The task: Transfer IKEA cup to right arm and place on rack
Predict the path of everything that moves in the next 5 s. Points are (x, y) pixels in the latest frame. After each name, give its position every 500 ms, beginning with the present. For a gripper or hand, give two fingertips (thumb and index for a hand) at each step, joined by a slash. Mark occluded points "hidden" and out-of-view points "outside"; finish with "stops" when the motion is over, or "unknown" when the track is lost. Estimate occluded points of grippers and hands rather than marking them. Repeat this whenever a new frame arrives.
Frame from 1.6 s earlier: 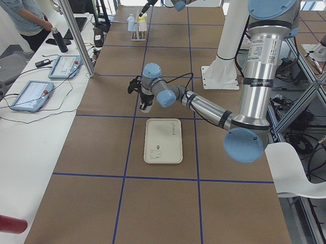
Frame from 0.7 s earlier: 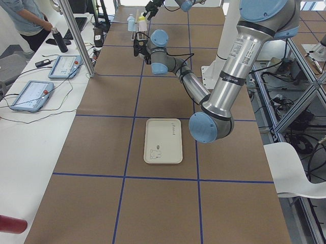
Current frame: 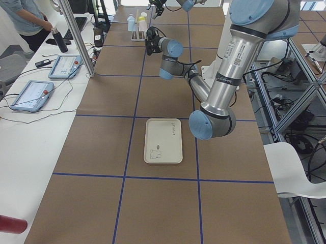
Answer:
pale IKEA cup: (151, 34) (153, 30) (154, 25) (156, 21) (158, 19) (159, 17) stops
hand on the left: (51, 26)/(51, 29) (51, 26)/(51, 30) (51, 26)/(51, 30) (51, 26)/(51, 30) (52, 26)/(51, 30) (51, 26)/(50, 30) (49, 27)/(47, 31) (47, 28)/(45, 32) (45, 29)/(43, 33) (44, 30)/(42, 34) (43, 31)/(42, 35)
robot's left gripper: (151, 41)/(151, 40) (155, 34)/(155, 34) (157, 29)/(157, 29) (157, 27)/(157, 26) (160, 25)/(160, 25) (161, 24)/(161, 23) (161, 23)/(161, 22) (162, 23)/(162, 23) (162, 22)/(162, 22) (162, 22)/(162, 22) (162, 25)/(161, 18)
robot's right gripper: (148, 11)/(153, 19) (150, 7)/(157, 17) (153, 11)/(160, 21) (154, 11)/(161, 22) (154, 11)/(162, 22) (154, 11)/(162, 22) (154, 11)/(162, 22) (154, 11)/(162, 22) (154, 11)/(162, 22) stops

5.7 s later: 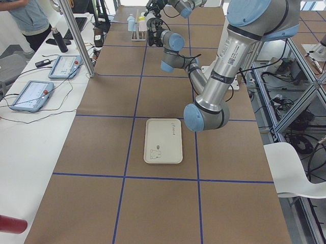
pale IKEA cup: (150, 18) (139, 13) (131, 9) (127, 5) (126, 4) (127, 5) (128, 7) (129, 9) (130, 11) stops
hand on the left: outside outside (52, 43)/(56, 48) (53, 50)/(57, 54) (54, 53)/(58, 57) (55, 53)/(59, 57) (56, 53)/(60, 57) (56, 52)/(59, 56) (55, 51)/(58, 54) (52, 55)/(56, 58) (47, 57)/(51, 60)
hand on the right: outside outside (41, 26)/(43, 30) (51, 38)/(54, 42) (59, 46)/(63, 49) (66, 48)/(70, 52) (72, 51)/(77, 54) (74, 52)/(79, 55) (74, 52)/(79, 54) (64, 54)/(71, 56) (54, 52)/(60, 55)
robot's left gripper: (155, 39)/(154, 24) (150, 48)/(150, 33) (146, 52)/(148, 38) (142, 57)/(144, 44) stops
robot's right gripper: (145, 17)/(149, 23) (133, 15)/(136, 18) (125, 4)/(128, 3) outside (121, 2)/outside (122, 4)/(124, 0) (123, 6)/(125, 2) (124, 8)/(126, 4) (125, 9)/(127, 5) (126, 10)/(128, 6) (127, 11)/(130, 6)

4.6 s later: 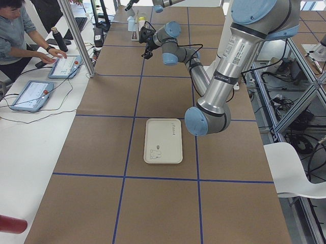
hand on the left: (51, 58)/(55, 61) (45, 56)/(49, 59) (40, 54)/(43, 58) (35, 52)/(38, 56) (37, 50)/(39, 53) (38, 49)/(40, 52) (38, 48)/(41, 51) (38, 48)/(41, 51) (36, 49)/(38, 53) (34, 51)/(36, 54) (32, 52)/(34, 56)
hand on the right: (60, 54)/(66, 57) (52, 51)/(58, 54) (45, 47)/(49, 51) (38, 44)/(42, 48) (40, 43)/(43, 47) stops
robot's left gripper: (143, 56)/(145, 43) (142, 57)/(144, 44) (137, 64)/(141, 52) (128, 81)/(135, 71) (125, 101)/(136, 90) (130, 116)/(141, 104) (138, 119)/(148, 106) (142, 120)/(151, 107) (146, 120)/(155, 107) (150, 127)/(158, 114) (150, 131)/(158, 117)
robot's right gripper: (126, 10)/(128, 6) (128, 11)/(130, 6) (130, 11)/(131, 6) (136, 2)/outside outside outside outside outside outside outside outside

